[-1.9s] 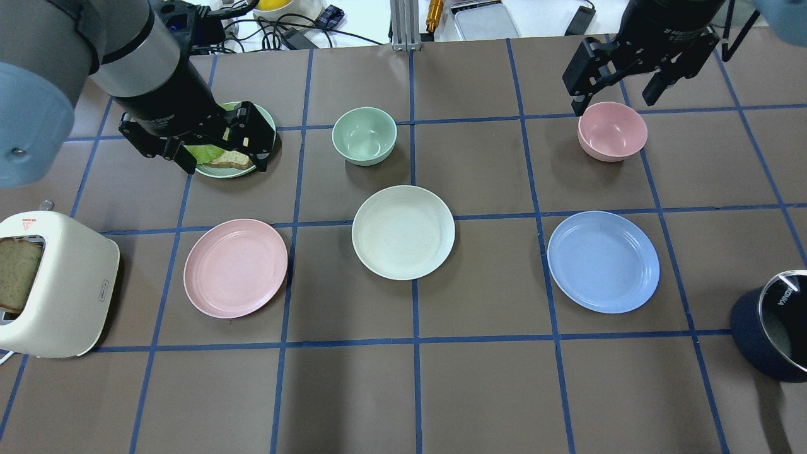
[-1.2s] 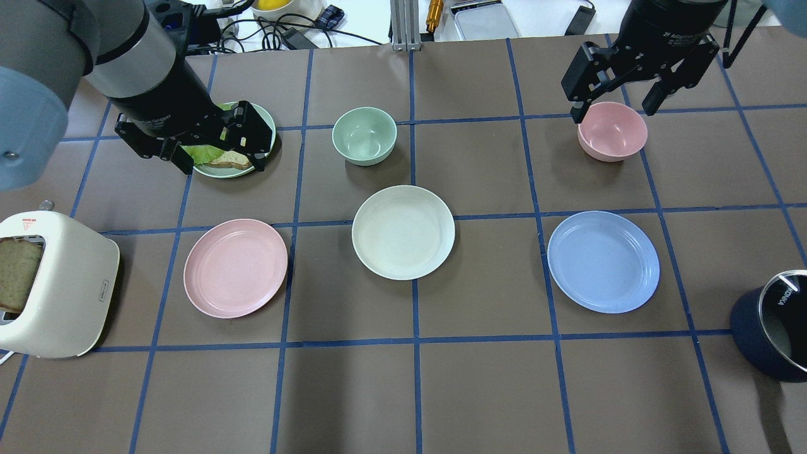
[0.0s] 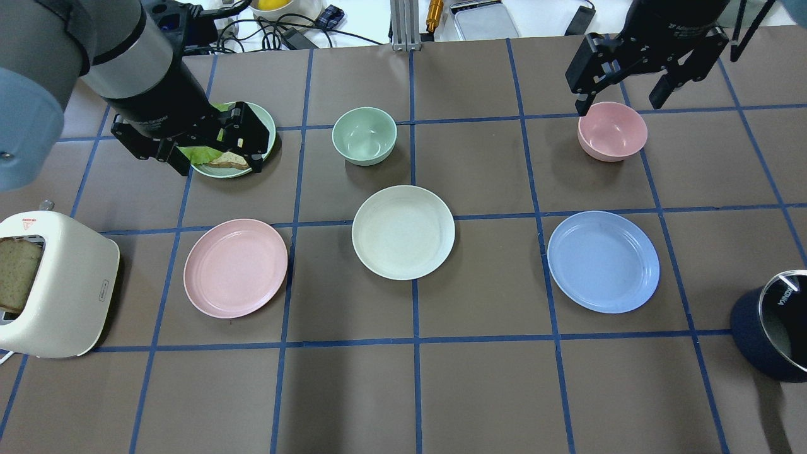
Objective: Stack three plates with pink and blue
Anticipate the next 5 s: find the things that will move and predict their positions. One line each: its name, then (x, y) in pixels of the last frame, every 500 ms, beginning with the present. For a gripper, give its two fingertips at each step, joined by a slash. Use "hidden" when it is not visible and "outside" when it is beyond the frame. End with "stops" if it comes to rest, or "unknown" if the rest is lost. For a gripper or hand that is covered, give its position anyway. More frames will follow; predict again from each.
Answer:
pink plate: (236, 267) (236, 267) (236, 267) (236, 267) (236, 267) (232, 273) (234, 269) (254, 250) (276, 230) (346, 214) (386, 218)
robot's left gripper: (190, 170)/(257, 166) (202, 198)/(265, 195) (242, 255)/(294, 254) (253, 273)/(300, 274) (265, 280)/(298, 282) (281, 280)/(285, 281) (284, 271)/(288, 272) (305, 247)/(307, 247) (340, 215)/(343, 215) (395, 211)/(397, 211) (434, 217)/(436, 217)
robot's right gripper: (582, 111)/(650, 105) (592, 127)/(661, 119) (589, 136)/(657, 128) (614, 146)/(678, 136) (632, 164)/(690, 154) (641, 190)/(693, 180) (653, 220)/(700, 210) (651, 235)/(693, 228) (652, 241)/(689, 237) (649, 242)/(682, 241) (645, 245)/(675, 244)

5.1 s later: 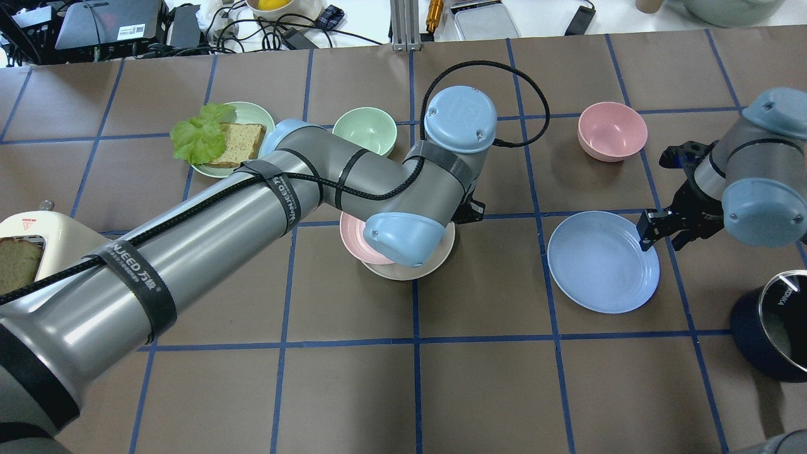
pink plate: (392, 219) (400, 227) stops
blue plate: (603, 261) (603, 261) (603, 261) (603, 257) (604, 249) (604, 241) (594, 225) (560, 207) (507, 202) (454, 196) (416, 201)
robot's left gripper: (437, 220)/(439, 220) (448, 233)/(450, 234) (440, 229)/(460, 235) (403, 201)/(452, 207) (324, 170)/(378, 162) (267, 145)/(329, 133) (245, 155)/(310, 142) (205, 143)/(269, 129) stops
robot's right gripper: (644, 246)/(674, 246) (638, 259)/(663, 259) (641, 259)/(659, 258) (652, 250)/(656, 250) (654, 246)/(656, 246) (657, 234)/(659, 234) (652, 219)/(654, 219) (618, 202)/(620, 202) (562, 181)/(564, 182) (492, 176)/(493, 176) (453, 197)/(455, 196)

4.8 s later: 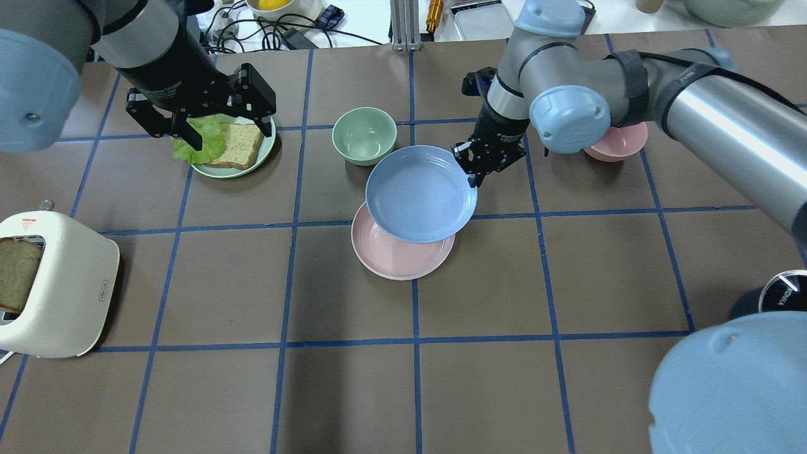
blue plate: (421, 193) (408, 214) (400, 228) stops
robot's left gripper: (202, 144)/(266, 131) (202, 144)/(266, 131) (201, 145)/(265, 132) (201, 145)/(265, 132) (200, 148)/(265, 135) (199, 148)/(263, 135) (199, 148)/(263, 135) (197, 148)/(261, 134) (197, 148)/(261, 136) (182, 152)/(249, 145) (181, 155)/(248, 148)
robot's right gripper: (464, 188)/(466, 188) (447, 207)/(449, 207) (450, 216)/(452, 216) (448, 215)/(454, 214) (435, 204)/(466, 202) (443, 168)/(485, 166) (483, 132)/(534, 129) (551, 130)/(610, 124) (573, 148)/(638, 141) (573, 155)/(639, 150) (562, 158)/(628, 155)

